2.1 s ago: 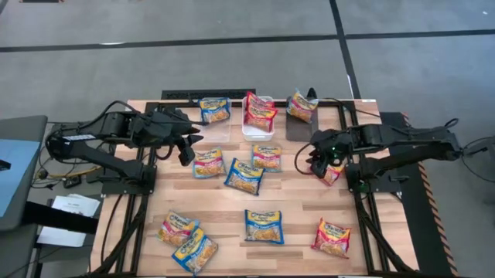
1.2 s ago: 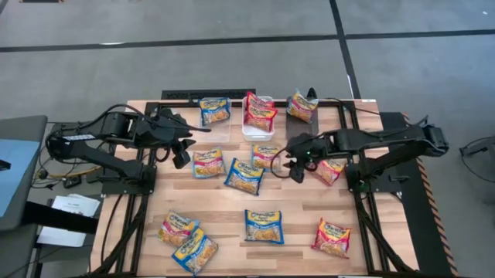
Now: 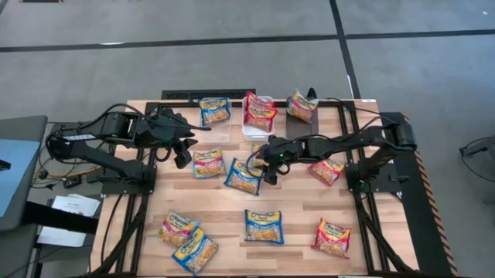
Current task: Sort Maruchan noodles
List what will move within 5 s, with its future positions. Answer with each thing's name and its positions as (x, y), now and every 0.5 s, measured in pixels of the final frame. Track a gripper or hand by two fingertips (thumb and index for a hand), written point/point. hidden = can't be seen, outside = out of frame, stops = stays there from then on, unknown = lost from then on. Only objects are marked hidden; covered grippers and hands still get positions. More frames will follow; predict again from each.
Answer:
blue noodle packet: (244, 176) (244, 176) (244, 176) (244, 177) (246, 175) (245, 175) (242, 173) (240, 172) (240, 172) (233, 171) (230, 171)
robot's left gripper: (196, 135)/(198, 140) (196, 134)/(199, 140) (196, 134)/(199, 140) (196, 134)/(199, 140) (197, 134)/(199, 140) (197, 134)/(200, 140) (197, 136)/(200, 141) (197, 134)/(200, 139) (204, 140)/(208, 147) (216, 144)/(219, 151) (223, 156)/(223, 163)
robot's right gripper: (254, 168)/(256, 158) (254, 174)/(255, 165) (254, 175)/(256, 167) (254, 176)/(256, 167) (254, 178)/(256, 171) (255, 176)/(256, 175) (249, 176)/(249, 175) (246, 172)/(246, 172) (245, 172)/(245, 171) (239, 168)/(238, 168) (236, 167)/(236, 167)

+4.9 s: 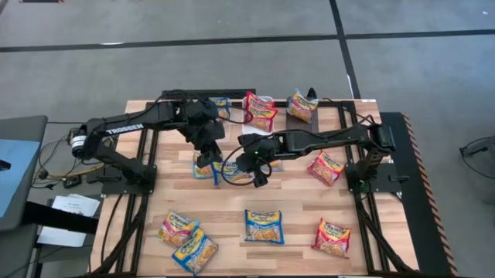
blue noodle packet: (230, 171) (227, 175) (227, 172) (228, 169) (228, 168) (228, 168) (228, 168) (230, 168) (224, 155) (218, 141) (213, 115)
robot's left gripper: (221, 154)/(222, 161) (223, 159)/(223, 166) (222, 164)/(221, 170) (220, 164)/(220, 170) (221, 162)/(221, 169) (223, 164)/(222, 171) (224, 164)/(224, 168) (225, 165)/(225, 166) (219, 161)/(219, 161) (211, 141)/(211, 141) (206, 111)/(206, 111)
robot's right gripper: (237, 166)/(236, 166) (236, 172)/(235, 171) (234, 166)/(234, 165) (236, 164)/(236, 164) (233, 160)/(233, 160) (232, 159)/(232, 158) (231, 157)/(231, 157) (231, 156)/(231, 154) (239, 154)/(238, 145) (265, 139)/(266, 130) (278, 141)/(279, 132)

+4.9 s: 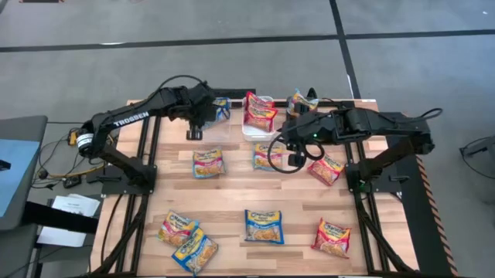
human hand: outside outside (178, 276)/(175, 267) (180, 276)/(176, 264) (182, 275)/(179, 263) (184, 275)/(182, 262) (186, 274)/(184, 261) (186, 274)/(181, 260) (187, 276)/(184, 268) (187, 275)/(183, 263) (182, 276)/(176, 268)
robot's left gripper: (204, 117)/(204, 117) (208, 102)/(208, 102) (210, 103)/(210, 103) (209, 104)/(209, 104) (209, 108)/(209, 108) (212, 113)/(212, 113) (211, 111)/(211, 112) (209, 103)/(209, 108) (211, 108)/(211, 113) (213, 98)/(214, 103) (212, 94)/(213, 100)
robot's right gripper: (277, 140)/(278, 131) (277, 143)/(278, 134) (277, 143)/(278, 135) (277, 144)/(278, 135) (277, 147)/(279, 138) (278, 147)/(280, 138) (278, 147)/(280, 138) (278, 147)/(280, 138) (280, 147)/(281, 138) (280, 147)/(281, 138) (285, 148)/(286, 140)

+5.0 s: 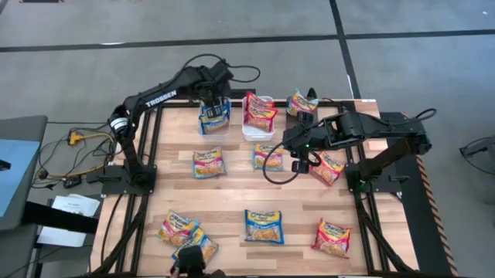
robot's left gripper: (212, 94)/(213, 100) (214, 106)/(216, 111) (208, 117)/(210, 123) (201, 134)/(204, 140) (206, 141)/(208, 147) (207, 144)/(209, 150) stops
robot's right gripper: (285, 148)/(286, 140) (299, 153)/(300, 145) (302, 162)/(304, 155) (296, 170)/(297, 163) (291, 170)/(292, 162) (276, 166)/(276, 156) (270, 162)/(270, 152) (269, 161)/(270, 152) (269, 164)/(270, 161) (269, 166)/(269, 166) (276, 158)/(276, 158)

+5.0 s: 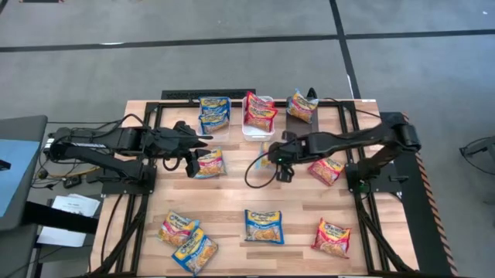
light blue and pink noodle packet: (271, 158) (288, 131) (299, 112) (299, 112) (299, 114) (299, 117) stops
robot's right gripper: (276, 158)/(276, 158) (296, 128)/(296, 127) (309, 111)/(309, 110) (306, 110)/(306, 109) (304, 114)/(304, 114) (302, 117)/(303, 115) (300, 117)/(301, 111) (303, 118)/(304, 111) (304, 115)/(306, 108) (307, 113)/(310, 106) (303, 119)/(310, 110)

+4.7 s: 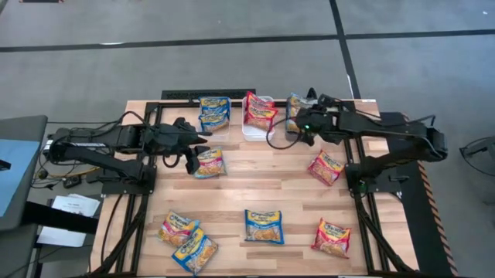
blue noodle packet: (264, 227) (264, 227) (264, 227) (264, 227) (264, 227) (264, 227) (264, 227) (264, 227) (265, 225) (264, 217) (262, 215)
robot's left gripper: (208, 141)/(210, 147) (208, 127)/(212, 135) (231, 150)/(232, 160) (246, 173)/(247, 183) (257, 196)/(256, 207) (263, 207)/(262, 218) (265, 215)/(265, 226) (263, 220)/(263, 230) (258, 215)/(258, 224) (256, 209)/(257, 214) (258, 211)/(258, 211)
robot's right gripper: (305, 114)/(309, 107) (302, 122)/(309, 113) (299, 130)/(306, 120) (299, 129)/(306, 120) (299, 129)/(307, 120) (298, 132)/(306, 122) stops

